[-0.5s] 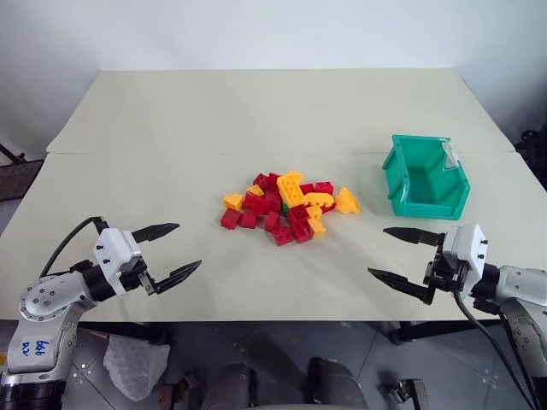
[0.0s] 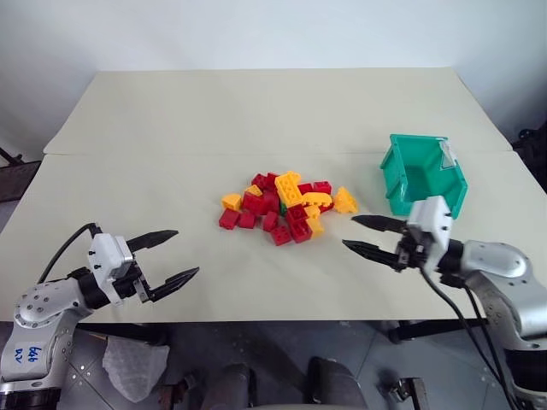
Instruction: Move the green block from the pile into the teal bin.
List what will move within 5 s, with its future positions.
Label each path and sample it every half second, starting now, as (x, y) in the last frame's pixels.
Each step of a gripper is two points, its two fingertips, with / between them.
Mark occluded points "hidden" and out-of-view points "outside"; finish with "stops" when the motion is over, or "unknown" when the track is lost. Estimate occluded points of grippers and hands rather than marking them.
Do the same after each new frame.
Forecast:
green block: (285, 206) (284, 204) (282, 203) (276, 204) (275, 203) (273, 203) (273, 203) (274, 203) (274, 203) (274, 202) (300, 186)
long yellow block: (288, 190) (293, 181) (298, 172) stops
red square block: (300, 231) (297, 231) (295, 231) (295, 250) stops
rounded yellow block: (316, 200) hidden hidden (329, 198) hidden hidden hidden hidden hidden hidden hidden
left gripper: (179, 231)/(200, 267) (185, 226)/(208, 260) (191, 221)/(216, 252) (192, 220)/(217, 249) (192, 220)/(217, 249) (193, 220)/(219, 249) (194, 219)/(219, 249) (193, 217)/(219, 246) (193, 217)/(219, 246) (193, 214)/(219, 244) (193, 211)/(219, 241)
right gripper: (351, 218)/(342, 241) (328, 205)/(322, 223) (304, 192)/(302, 205) (285, 225)/(282, 231) (287, 195)/(272, 214) (277, 190)/(263, 211) (278, 192)/(267, 207) (280, 190)/(270, 204) (279, 192)/(266, 209) (279, 190)/(264, 212) (306, 174)/(290, 194)

